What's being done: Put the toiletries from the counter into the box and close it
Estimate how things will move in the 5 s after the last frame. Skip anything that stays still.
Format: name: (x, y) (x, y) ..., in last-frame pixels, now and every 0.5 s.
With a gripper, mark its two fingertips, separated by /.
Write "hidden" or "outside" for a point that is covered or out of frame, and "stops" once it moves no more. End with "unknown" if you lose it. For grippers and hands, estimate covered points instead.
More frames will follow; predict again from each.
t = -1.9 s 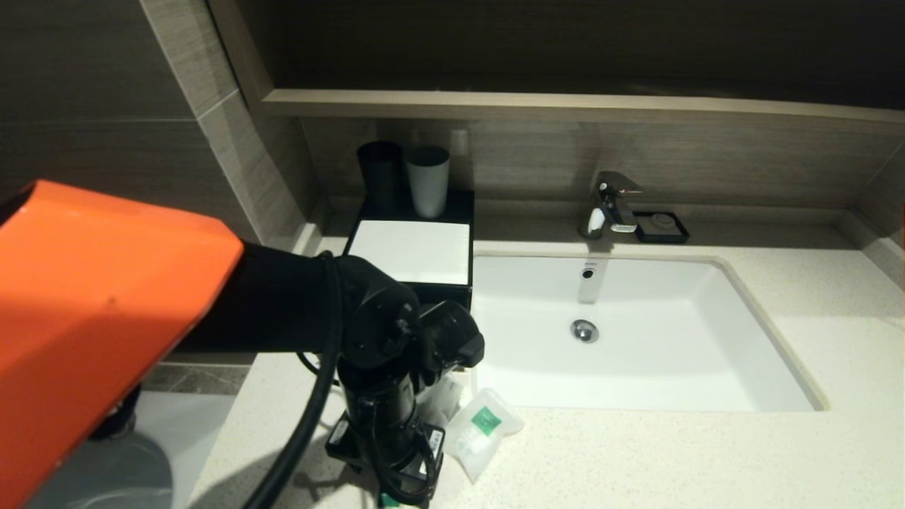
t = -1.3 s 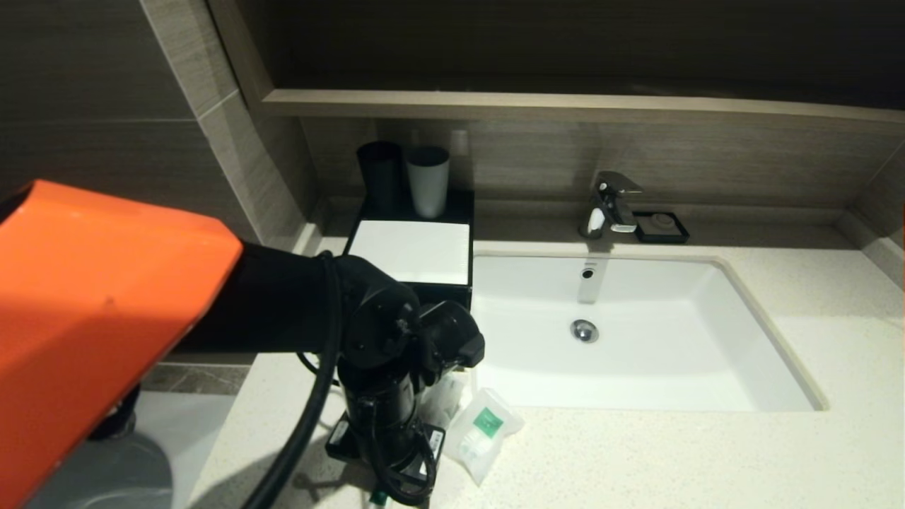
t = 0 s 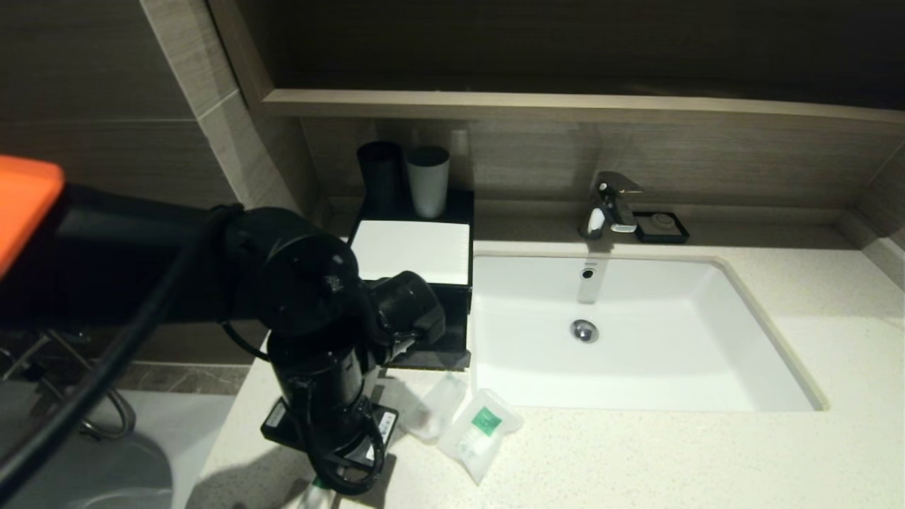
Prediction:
long wrapped toothbrush packet: (338, 450) (314, 404) (300, 371) (301, 358) (303, 346) (324, 344) (343, 342) (351, 337) (356, 331) (345, 338) (329, 349)
robot's left gripper: (336, 456)/(343, 459) (315, 410)/(321, 412) (294, 381)/(300, 384) (300, 370)/(306, 374) (296, 357)/(301, 361) (308, 354)/(313, 357) (340, 347)/(346, 350) (341, 346)/(347, 347) (351, 338)/(357, 340) (350, 338)/(356, 340) (320, 361)/(325, 364)

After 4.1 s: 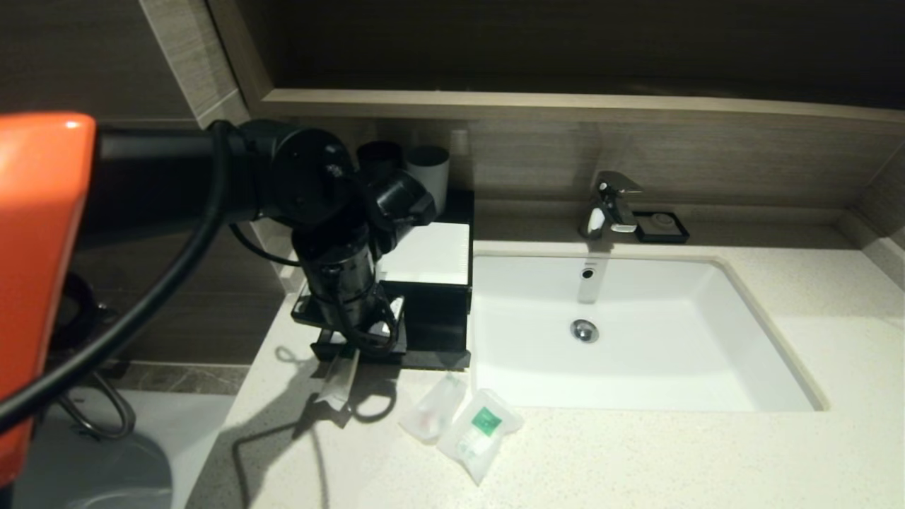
long wrapped toothbrush packet: (358, 329) (341, 342) (324, 349) (309, 354) (297, 341) (297, 341) (305, 339) (320, 337) (331, 332) (339, 327) (342, 331)
robot's left gripper: (354, 336)/(360, 338) (342, 343)/(348, 345) (313, 365)/(319, 369) (300, 368)/(304, 373) (283, 349)/(286, 355) (282, 346)/(284, 351) (289, 344)/(291, 350) (305, 340)/(307, 345) (316, 336)/(318, 342) (325, 329)/(327, 334) (317, 313)/(336, 350)

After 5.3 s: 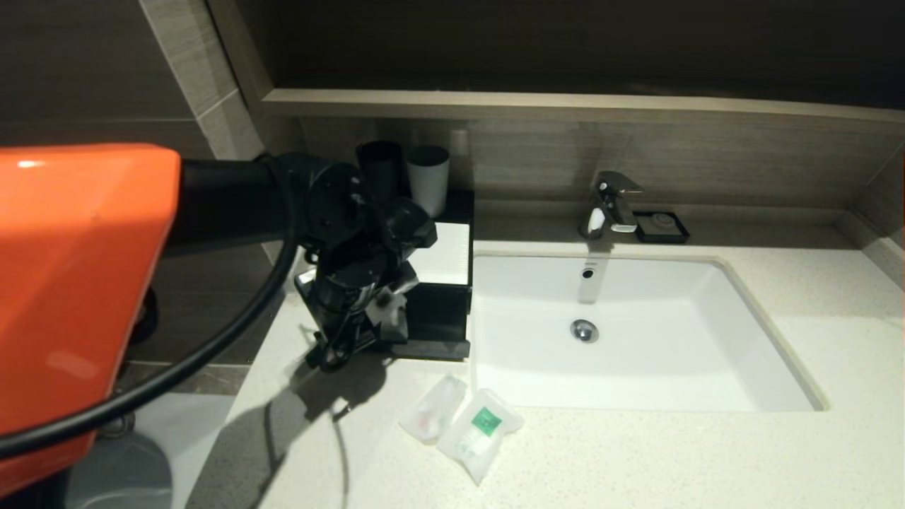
long wrapped toothbrush packet: (344, 336) (348, 363) (352, 389) stops
robot's left gripper: (314, 303)/(340, 352) (301, 285)/(336, 344) (267, 307)/(324, 362) (234, 345)/(288, 398) (231, 356)/(255, 423) (233, 406)/(232, 433) (254, 415)/(253, 417) (268, 407)/(268, 409) (271, 425)/(271, 427) (287, 408)/(287, 410) (296, 386)/(287, 428)

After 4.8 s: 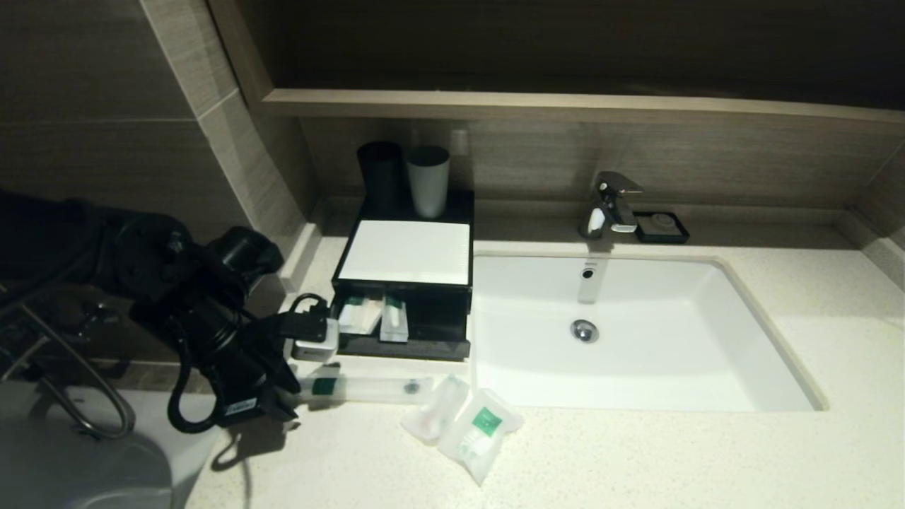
long wrapped toothbrush packet: (352, 389) (352, 389) (352, 389) (352, 389) (352, 389) (352, 388) (352, 388) (348, 386) (342, 385) (322, 383) (286, 378)
robot's left gripper: (294, 394)/(289, 419) (298, 381)/(285, 439) (307, 367)/(295, 435) (308, 363)/(295, 435) (309, 361)/(296, 435) (312, 363)/(299, 437) (311, 370)/(301, 430) (306, 396)/(305, 403) (298, 398)/(297, 405) (275, 396)/(274, 403) (223, 393)/(221, 401)

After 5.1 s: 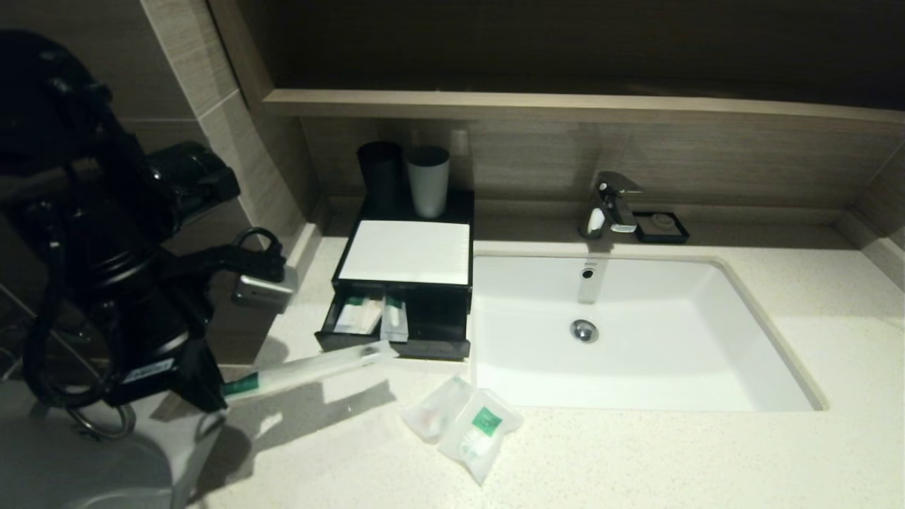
long wrapped toothbrush packet: (281, 378) (294, 355) (295, 350) (281, 346) (282, 346) (283, 345) (287, 324) (246, 307) (215, 298) (227, 311) (255, 331)
robot's left gripper: (218, 396)/(216, 403) (242, 385)/(246, 389) (255, 384)/(261, 388) (244, 376)/(251, 379) (248, 368)/(256, 370) (254, 372)/(261, 375) (259, 352)/(266, 354) (210, 339)/(219, 342) (178, 328)/(186, 332) (188, 333)/(195, 336) (221, 360)/(228, 363)

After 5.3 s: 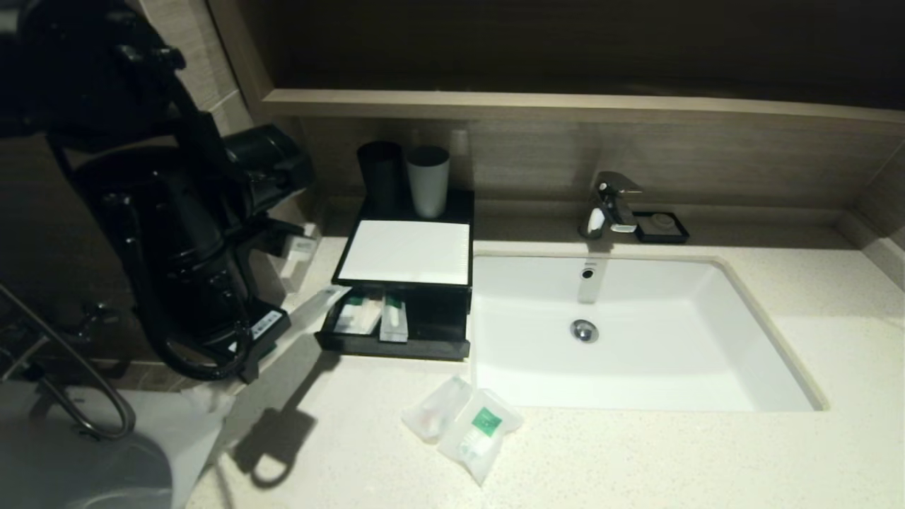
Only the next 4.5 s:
long wrapped toothbrush packet: (274, 344) (291, 348) (310, 344) (322, 339) (328, 336) (332, 332) (337, 330) (341, 329) stops
robot's left gripper: (237, 372)/(244, 375) (260, 376)/(266, 380) (281, 366)/(287, 370) (296, 362)/(302, 365) (308, 355)/(314, 358) (315, 350)/(321, 353) (321, 348)/(327, 351) (327, 344)/(332, 347) (328, 338)/(334, 341) (334, 335)/(339, 338)

